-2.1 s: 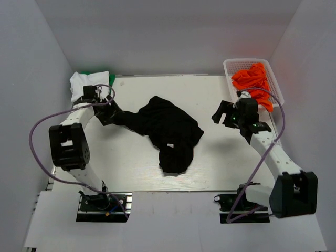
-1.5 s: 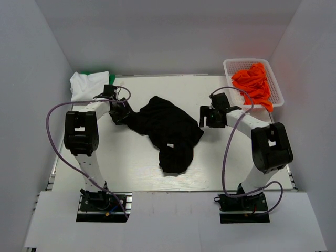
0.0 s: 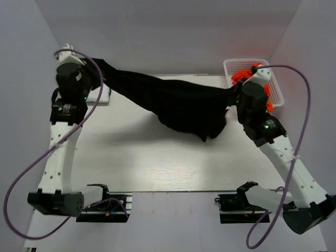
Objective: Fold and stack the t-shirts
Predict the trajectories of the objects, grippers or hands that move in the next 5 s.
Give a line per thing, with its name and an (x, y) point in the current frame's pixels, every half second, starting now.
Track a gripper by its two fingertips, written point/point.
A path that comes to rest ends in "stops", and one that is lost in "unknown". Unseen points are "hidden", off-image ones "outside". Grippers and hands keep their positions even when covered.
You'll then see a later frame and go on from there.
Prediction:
black t-shirt: (171, 100) (175, 87) (170, 113) (166, 141) (166, 141) (166, 141) (166, 141) (166, 141) (163, 140) (167, 132) (173, 109)
robot's left gripper: (102, 70)/(102, 70) (61, 49)/(61, 49) (80, 65)/(80, 65) (101, 112)/(115, 103) (117, 125)/(132, 117) (133, 145)/(146, 140) (138, 149)/(147, 146) (142, 145)/(142, 145) (144, 129)/(144, 129) (141, 85)/(141, 85) (107, 51)/(107, 51)
robot's right gripper: (236, 88)/(236, 88) (296, 60)/(296, 60) (248, 72)/(248, 72) (197, 103)/(213, 103) (208, 119)/(224, 122) (217, 158)/(232, 165) (213, 164)/(226, 171) (220, 163)/(220, 163) (223, 145)/(223, 145) (239, 100)/(239, 100) (302, 60)/(302, 60)

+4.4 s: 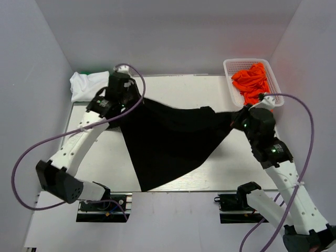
black t-shirt: (166, 138) (171, 108) (181, 118) (175, 135) (169, 145) (167, 143) (166, 142) (164, 141) (160, 138) (156, 139) (156, 139)
robot's left gripper: (143, 99)/(143, 99) (113, 54)/(113, 54) (83, 74)/(83, 74) (130, 47)/(130, 47) (134, 97)/(148, 92) (134, 94)/(148, 90) (133, 118)/(147, 114) (121, 129)/(135, 123) (110, 153)/(125, 146) (115, 118)/(131, 111) (126, 120)/(140, 115)
robot's right gripper: (233, 113)/(233, 113) (284, 64)/(284, 64) outside (313, 47)/(313, 47) (205, 78)/(213, 79) (192, 95)/(206, 95) (184, 156)/(197, 155) (183, 146)/(197, 149) (200, 100)/(213, 102) (194, 104)/(210, 103) (183, 158)/(198, 156)

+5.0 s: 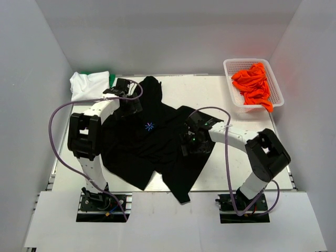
black t-shirt: (156, 139) (156, 136) (162, 117) (162, 116) (162, 116) (162, 116) (162, 116) (162, 116) (163, 114) (171, 104) (174, 95)
robot's left gripper: (126, 119)/(140, 114) (126, 126)/(141, 121) (129, 106)/(143, 102) (135, 107)/(151, 106) (146, 164)/(162, 167) (153, 162)/(157, 164) (155, 163)/(155, 163) (155, 163)/(155, 163) (152, 163)/(152, 163) (144, 109)/(144, 109) (73, 60)/(73, 60)
robot's right gripper: (183, 157)/(198, 155) (190, 141)/(204, 143) (198, 108)/(212, 108) (199, 103)/(214, 103) (222, 137)/(238, 143) (227, 138)/(242, 145) (222, 145)/(231, 150) (222, 141)/(226, 143) (227, 143)/(227, 143) (236, 107)/(236, 107) (277, 69)/(277, 69)

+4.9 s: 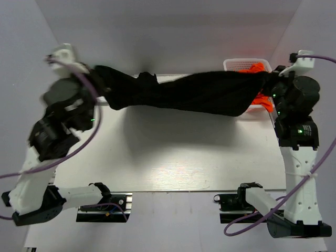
black t-shirt: (180, 92) (153, 105) (167, 140) (171, 145) (175, 147) (169, 134) (165, 126) (160, 105) (132, 77) (155, 119) (160, 115)
robot's left gripper: (98, 68)/(98, 68) (11, 43)/(11, 43) outside outside (128, 40)/(128, 40) (119, 63)/(119, 63) (114, 57)/(114, 57) (91, 36)/(91, 36) outside outside outside
robot's right gripper: (266, 73)/(266, 73) (311, 60)/(311, 60) outside outside (251, 77)/(251, 77) (229, 84)/(229, 84) (225, 65)/(225, 65) (244, 52)/(244, 52) (298, 35)/(298, 35) outside (281, 47)/(281, 47)

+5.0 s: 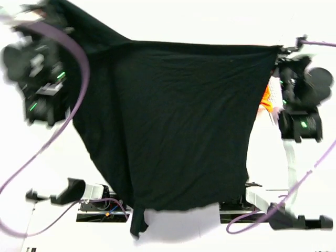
black t-shirt: (160, 115) (155, 65) (149, 72) (155, 128) (161, 154) (166, 152) (172, 137) (172, 129) stops
robot's left gripper: outside outside outside outside outside (14, 33)/(14, 33) (101, 69)/(101, 69) (112, 60)/(112, 60) (111, 62)/(126, 58) (112, 63)/(128, 59) (125, 124)/(139, 117)
robot's right gripper: (281, 47)/(281, 47) (292, 34)/(292, 34) (319, 30)/(319, 30) outside outside (293, 72)/(293, 72) (247, 89)/(247, 89) (236, 72)/(236, 72) (225, 62)/(239, 61) (219, 68)/(236, 66) (204, 124)/(218, 125)

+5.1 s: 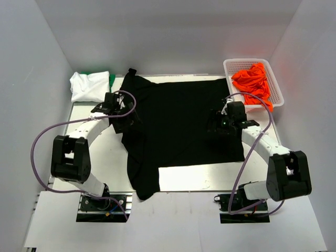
robot's left gripper: (128, 130)/(142, 123) (127, 133)/(140, 126) (120, 134)/(133, 126) (117, 135)/(124, 131) (122, 133)/(122, 133) (108, 137)/(108, 137) (101, 118)/(108, 116) (113, 128)/(129, 122) (123, 158)/(138, 151) (107, 160)/(123, 151) (127, 160)/(140, 152)
robot's right gripper: (205, 128)/(220, 130) (210, 133)/(224, 136) (214, 132)/(229, 136) (216, 131)/(230, 136) (216, 131)/(230, 136) (218, 131)/(232, 136) (218, 132)/(233, 136) (217, 129)/(232, 133) (216, 141)/(230, 146) (219, 140)/(234, 145) (219, 143)/(233, 148)

